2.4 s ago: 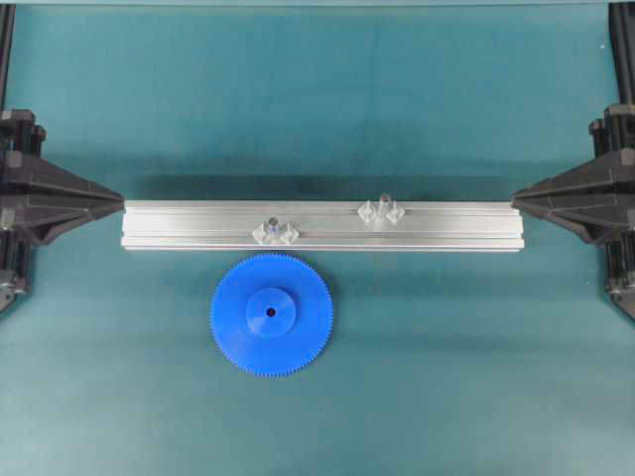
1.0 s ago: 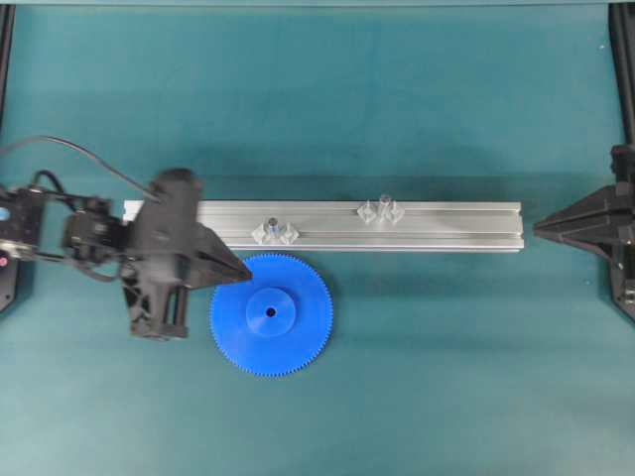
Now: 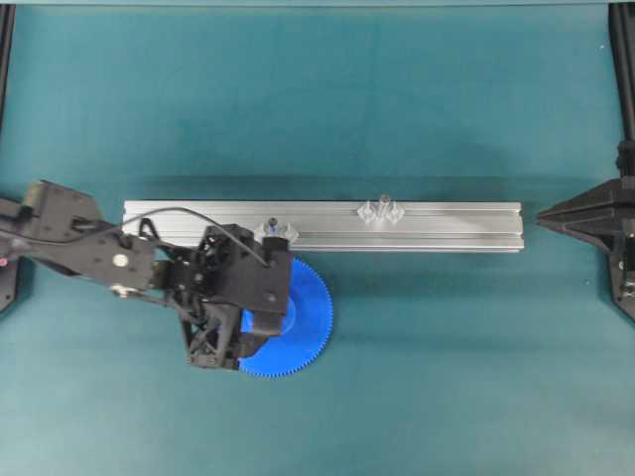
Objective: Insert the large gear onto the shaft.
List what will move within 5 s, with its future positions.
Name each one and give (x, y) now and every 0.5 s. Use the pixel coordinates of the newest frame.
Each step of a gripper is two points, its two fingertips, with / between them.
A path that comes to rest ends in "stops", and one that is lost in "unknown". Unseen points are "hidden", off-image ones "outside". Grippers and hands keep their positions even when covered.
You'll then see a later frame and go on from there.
large blue gear: (271, 314) (271, 314) (271, 314) (271, 314) (271, 314) (271, 314) (272, 314) (275, 310) (311, 288) (351, 245) (370, 221)
robot's left gripper: (281, 284)/(271, 348) (290, 288)/(281, 351) (284, 281)/(276, 343) (277, 279)/(269, 339) (277, 278)/(267, 339) (280, 285)/(271, 337) (284, 286)/(275, 338) (294, 283)/(278, 336) (329, 271)/(311, 327) (368, 197)/(354, 256) (403, 162)/(388, 219)

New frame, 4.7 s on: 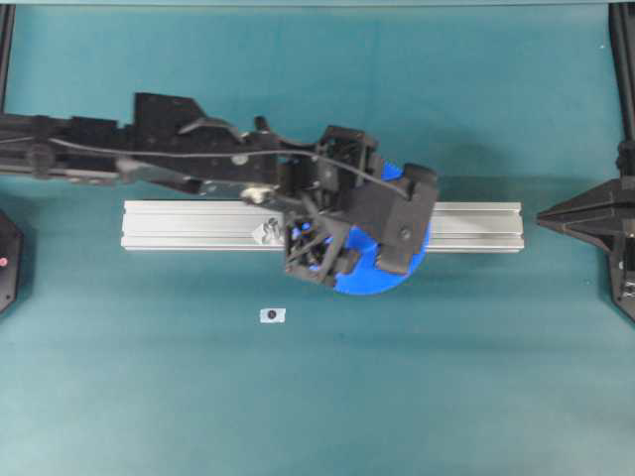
large blue gear: (364, 227) (373, 217) (382, 206) (388, 199) (392, 198) (393, 197) (393, 199) (390, 202) (388, 200) (384, 200) (378, 200)
robot's left gripper: (383, 194)/(366, 251) (416, 162)/(399, 218) (423, 167)/(406, 221) (413, 161)/(397, 215) (415, 160)/(402, 215) (417, 159)/(403, 214) (415, 160)/(405, 220) (405, 167)/(397, 226) (385, 162)/(380, 222) (383, 163)/(378, 222) (386, 156)/(381, 219)

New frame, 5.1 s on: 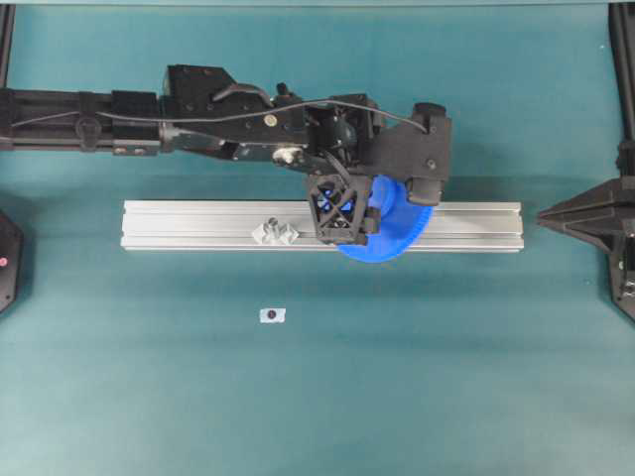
robot's left gripper: (390, 155)/(384, 218) (408, 153)/(402, 216) (406, 154)/(399, 217) (418, 153)/(410, 216) (404, 157)/(396, 219) (402, 153)/(393, 216) (402, 151)/(393, 215) (386, 145)/(376, 210) (378, 133)/(372, 202) (415, 137)/(416, 204) (397, 138)/(411, 201)

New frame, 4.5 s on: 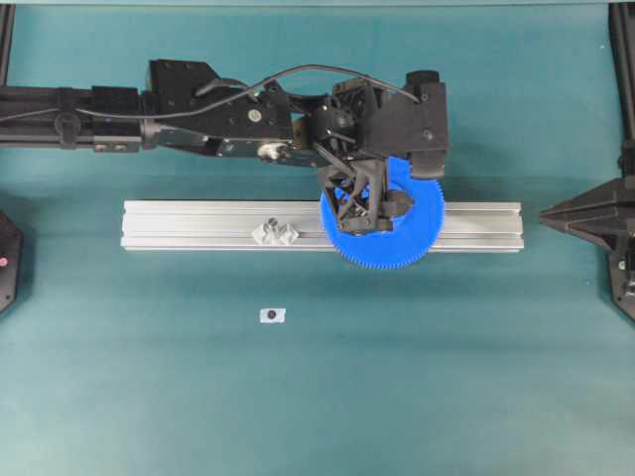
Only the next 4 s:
robot's left gripper: (415, 137)/(416, 204) (397, 138)/(411, 201) (340, 136)/(353, 202) (282, 144)/(291, 211) (236, 149)/(243, 218) (197, 151)/(202, 220) (176, 175)/(176, 244) (160, 176)/(155, 249) (159, 178)/(154, 251)

